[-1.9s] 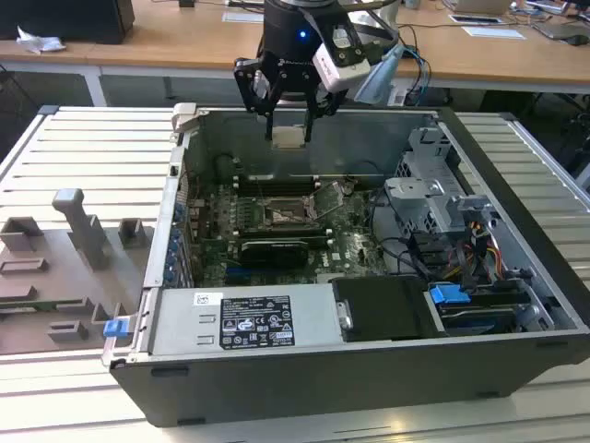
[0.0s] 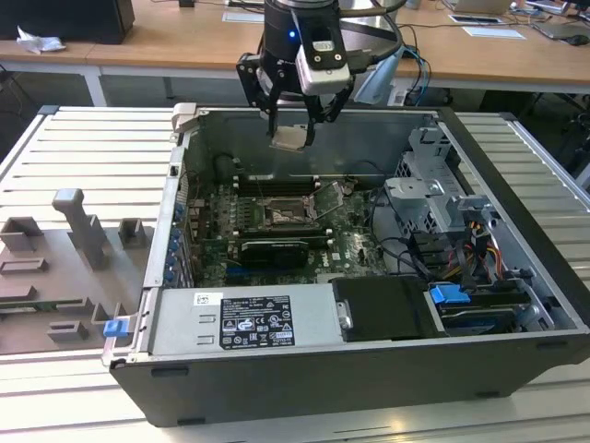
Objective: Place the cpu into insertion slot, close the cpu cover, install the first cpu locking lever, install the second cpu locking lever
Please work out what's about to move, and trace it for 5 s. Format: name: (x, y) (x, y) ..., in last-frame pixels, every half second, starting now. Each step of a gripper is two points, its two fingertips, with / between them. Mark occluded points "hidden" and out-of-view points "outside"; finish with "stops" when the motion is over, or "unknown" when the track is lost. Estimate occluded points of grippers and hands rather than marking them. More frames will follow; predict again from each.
gripper: (307, 144)/(276, 138) (308, 145)/(277, 138) (308, 146)/(278, 137) (309, 146)/(279, 137) (309, 147)/(280, 137) (309, 148)/(281, 137) (309, 149)/(282, 137) (309, 150)/(283, 137) (309, 151)/(285, 137) stops

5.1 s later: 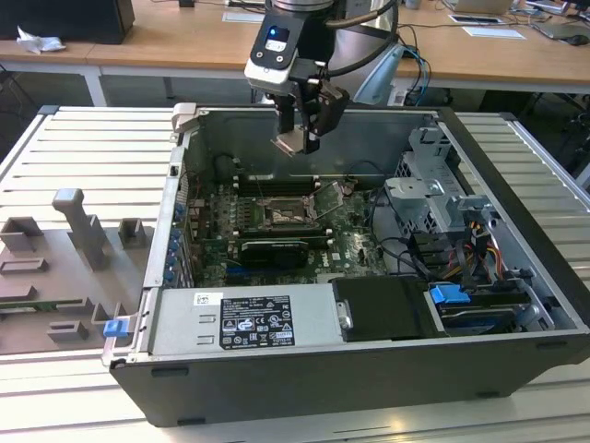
silver square CPU chip: (293, 142) (293, 143) (293, 143) (293, 144) (294, 146) (292, 150) (292, 154) (291, 159) (291, 163) (291, 166) (290, 170)
gripper: (309, 154)/(288, 137) (309, 155)/(290, 137) (309, 156)/(291, 138) (308, 157)/(293, 138) (308, 158)/(293, 139) (307, 163)/(293, 144) (306, 167)/(292, 148) (306, 171)/(292, 152) (305, 176)/(292, 157) (305, 180)/(292, 161) (303, 186)/(293, 166)

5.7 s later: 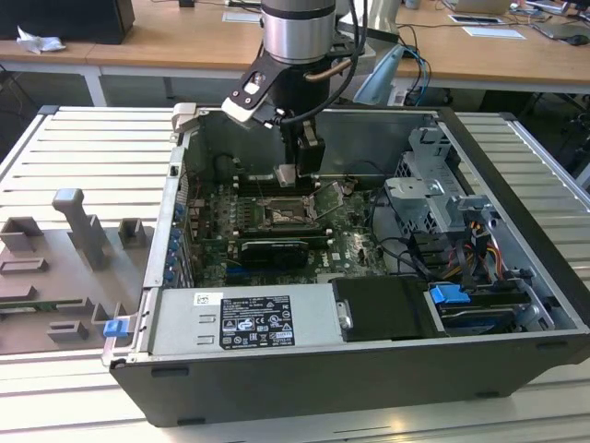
silver square CPU chip: (289, 174) (289, 181) (289, 186) (288, 190) (288, 193) (287, 196) (287, 199) (287, 201) (287, 204) stops
gripper: (302, 190)/(294, 170) (301, 196)/(295, 176) (299, 200)/(294, 180) (298, 204)/(294, 184) (297, 207)/(294, 187) (296, 210)/(293, 190) (295, 211)/(292, 191) (295, 215)/(291, 196) (293, 218)/(290, 199) stops

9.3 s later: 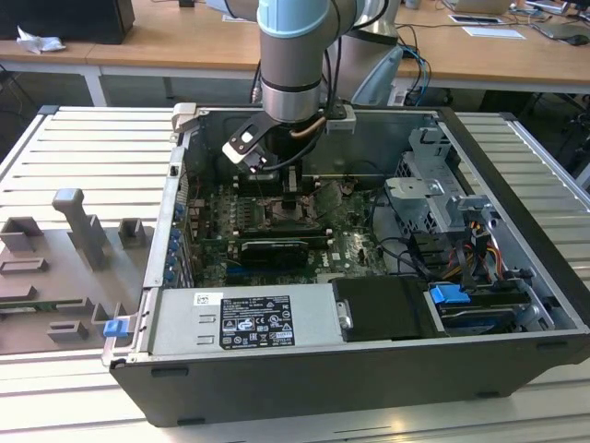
gripper: (290, 209)/(290, 209) (290, 208)/(290, 208) (293, 207)/(293, 207) (294, 201)/(294, 200) (299, 193)/(299, 193) (300, 187)/(300, 187) (305, 184)/(305, 184) (306, 182)/(306, 182) (308, 179)/(308, 178) (316, 179)/(316, 179) (322, 181)/(322, 181)

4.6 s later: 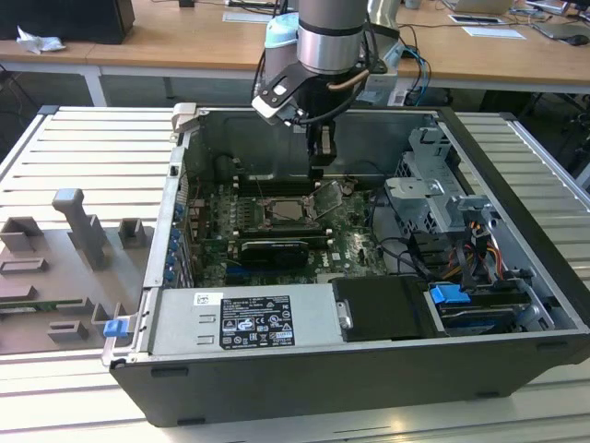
hinged metal CPU socket cover: (325, 200) (325, 200) (325, 200) (325, 200) (325, 200) (325, 200) (324, 200) (320, 198) (314, 196) (310, 195) (303, 198)
gripper: (317, 180)/(317, 180) (325, 182)/(325, 181) (339, 185)/(339, 185) (346, 186)/(346, 186) (355, 189)/(355, 189) (354, 194)/(354, 193) (350, 194)/(350, 193) (344, 193)/(344, 193) (335, 193)/(335, 193) (326, 193)/(326, 193) (320, 194)/(320, 193)

